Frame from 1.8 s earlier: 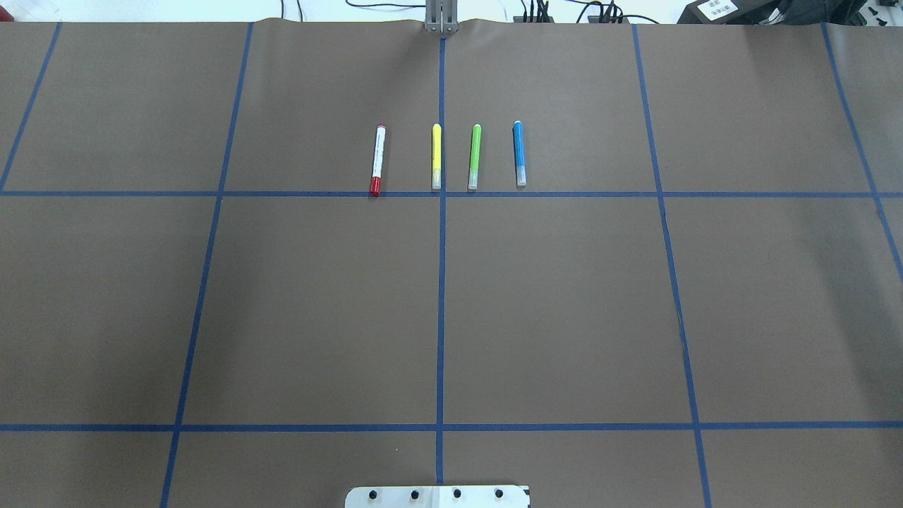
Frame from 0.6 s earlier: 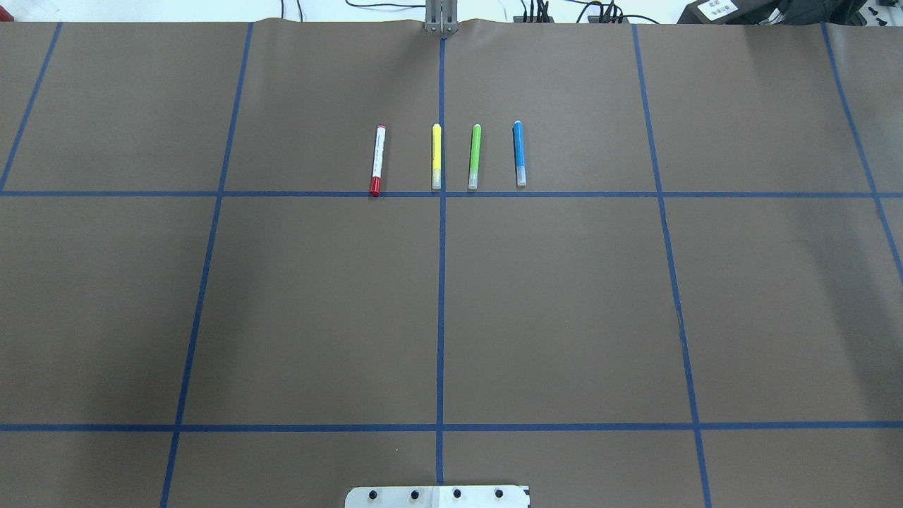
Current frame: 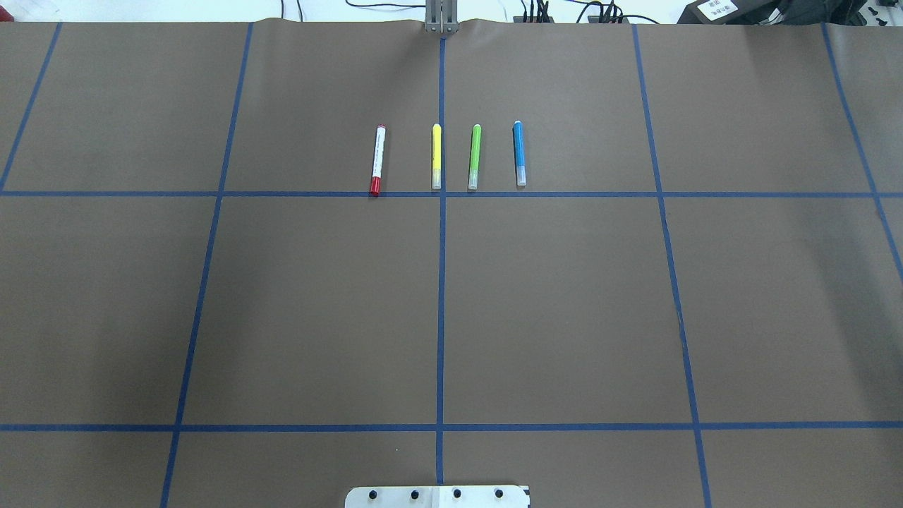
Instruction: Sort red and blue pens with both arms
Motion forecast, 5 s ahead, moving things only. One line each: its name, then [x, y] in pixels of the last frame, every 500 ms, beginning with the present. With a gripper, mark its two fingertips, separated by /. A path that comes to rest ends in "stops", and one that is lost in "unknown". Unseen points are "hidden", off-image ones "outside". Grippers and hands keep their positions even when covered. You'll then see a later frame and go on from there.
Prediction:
robot's left gripper: outside outside outside/[47, 97] [132, 82]/[190, 94] [262, 102]/[315, 110] [326, 141]/[375, 142] [346, 161]/[389, 163] [352, 166]/[390, 168] [359, 172]/[394, 173] [361, 177]/[393, 178] [364, 179]/[388, 180]
robot's right gripper: outside outside [896, 165]/outside [875, 158]/outside [792, 120]/[846, 114] [696, 110]/[749, 110] [639, 123]/[691, 125] [623, 121]/[674, 124] stops

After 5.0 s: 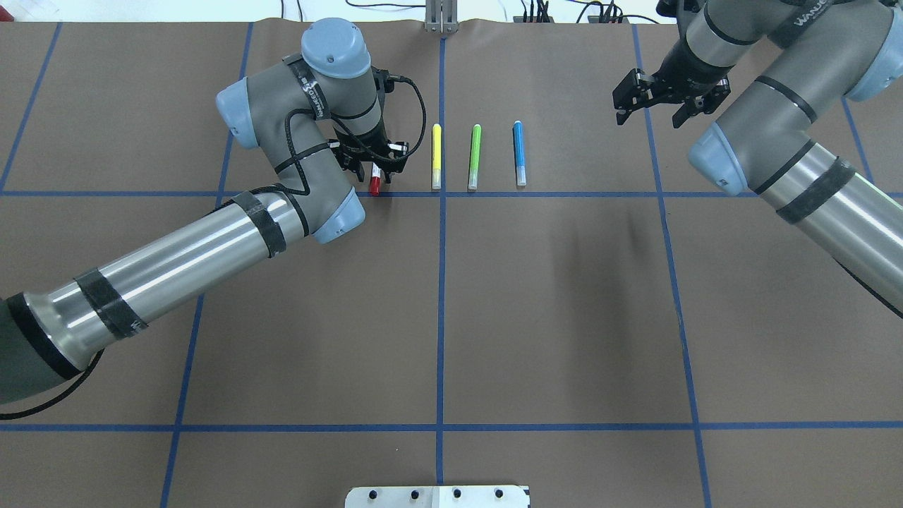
white marker with red cap: [377, 161] [377, 161] [374, 152] [362, 126] [342, 103] [292, 92] [274, 92] stops
robot's left gripper: [364, 179]/[388, 180] [365, 181]/[385, 182] [372, 176]/[380, 177] [357, 150]/[366, 149] [337, 127]/[346, 127] [289, 117]/[299, 117] [269, 116]/[278, 116] stops
robot's right gripper: [620, 122]/[671, 124] [620, 122]/[672, 125] [620, 121]/[671, 124] [615, 118]/[667, 122] [579, 121]/[631, 123] [524, 136]/[574, 137] [508, 151]/[556, 151] [503, 159]/[545, 157] [504, 164]/[541, 163] [512, 169]/[539, 167] [512, 172]/[537, 171]

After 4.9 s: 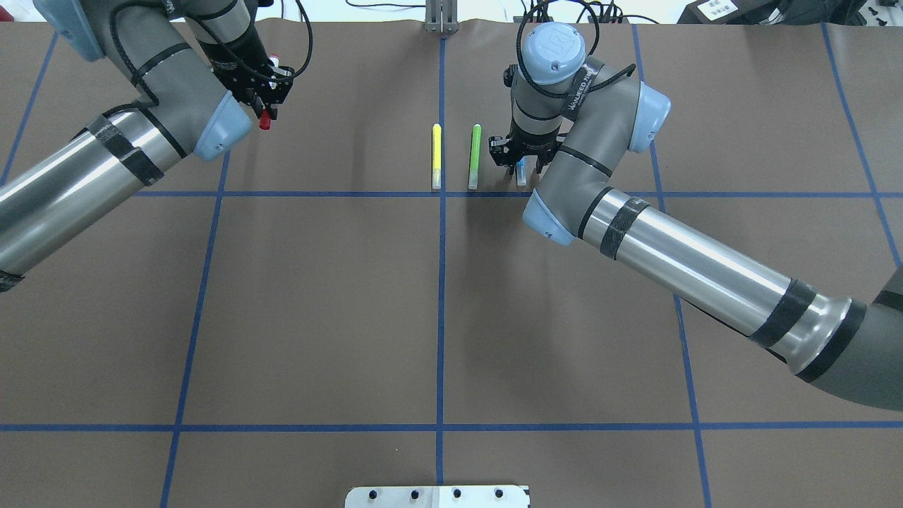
white marker with red cap: [268, 95] [268, 94] [268, 93] [268, 92] [221, 82] [116, 74] hidden hidden hidden hidden hidden
blue pen: [519, 154] [521, 144] [522, 134] [523, 123] [605, 118] [744, 135] hidden hidden hidden hidden hidden
robot's left gripper: [265, 118]/[274, 118] [265, 117]/[274, 117] [265, 117]/[274, 117] [264, 116]/[273, 116] [220, 109]/[229, 110] [110, 100]/[122, 102] outside outside outside outside outside
robot's right gripper: [513, 171]/[538, 170] [511, 174]/[533, 173] [516, 174]/[527, 174] [519, 148]/[528, 148] [599, 141]/[609, 139] [746, 155]/[756, 150] outside outside outside outside outside

